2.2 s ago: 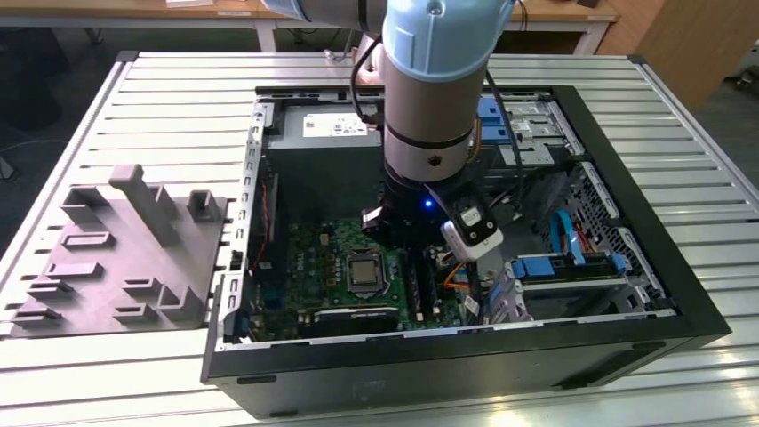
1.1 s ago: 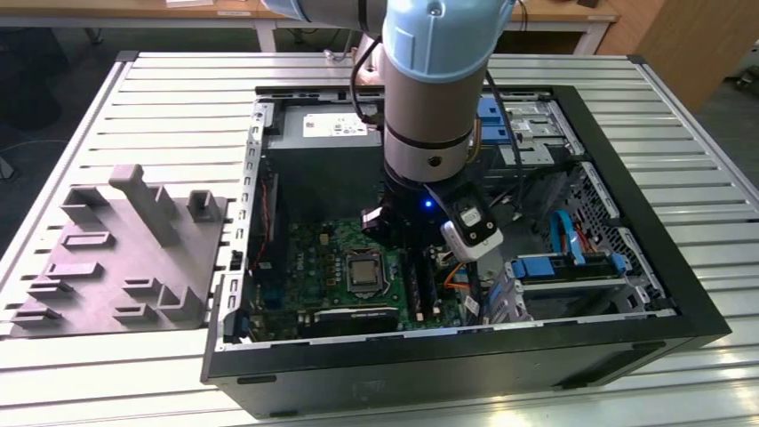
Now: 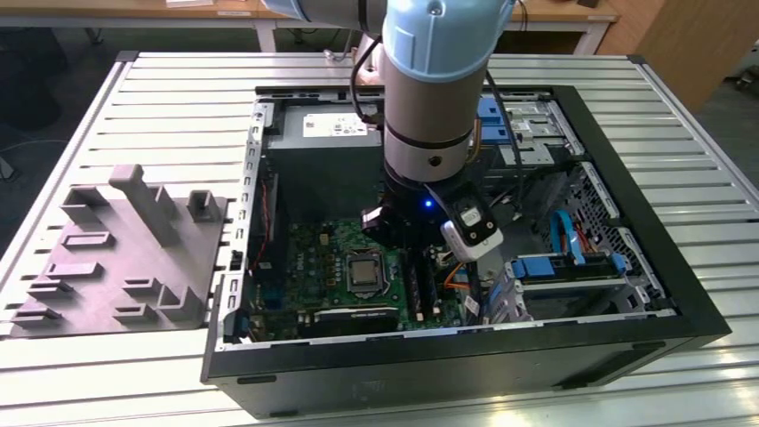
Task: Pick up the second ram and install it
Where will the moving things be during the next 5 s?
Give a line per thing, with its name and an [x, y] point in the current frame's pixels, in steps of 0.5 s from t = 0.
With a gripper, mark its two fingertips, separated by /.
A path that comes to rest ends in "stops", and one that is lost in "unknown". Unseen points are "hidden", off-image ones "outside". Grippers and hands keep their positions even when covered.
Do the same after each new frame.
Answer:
gripper: [417, 263]/[416, 264] [417, 263]/[416, 263] [417, 264]/[416, 264] [417, 266]/[416, 266] [417, 266]/[416, 266] [417, 266]/[416, 266] [417, 266]/[415, 266] [419, 266]/[413, 266] [420, 261]/[414, 262] [422, 252]/[416, 253] [423, 249]/[416, 249]

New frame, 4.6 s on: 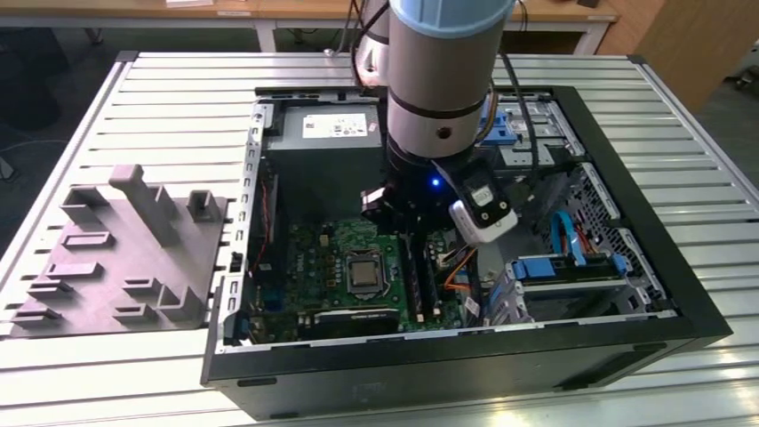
gripper: [423, 250]/[416, 251] [423, 249]/[417, 249] [420, 249]/[420, 249] [420, 248]/[420, 248] [420, 246]/[420, 246] [420, 246]/[420, 246] [420, 242]/[419, 242] [418, 235]/[418, 235] [417, 232]/[417, 232] stops

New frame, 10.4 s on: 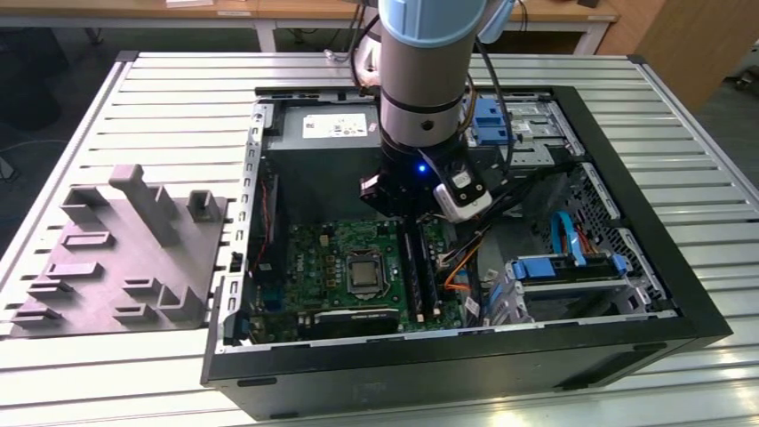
gripper: [412, 233]/[412, 233] [412, 231]/[412, 231] [413, 225]/[413, 225] [413, 225]/[413, 225] [414, 232]/[414, 232] [416, 244]/[416, 244] [418, 255]/[418, 255] [419, 262]/[419, 262] [421, 270]/[421, 270] [421, 274]/[421, 274] [421, 277]/[421, 277]

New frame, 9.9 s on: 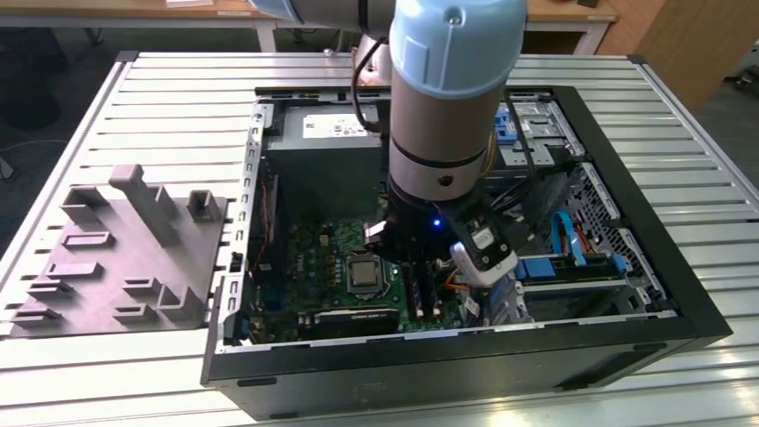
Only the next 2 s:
gripper: [421, 276]/[421, 276] [423, 269]/[422, 269] [423, 267]/[423, 267] [422, 262]/[422, 262] [420, 252]/[420, 252]

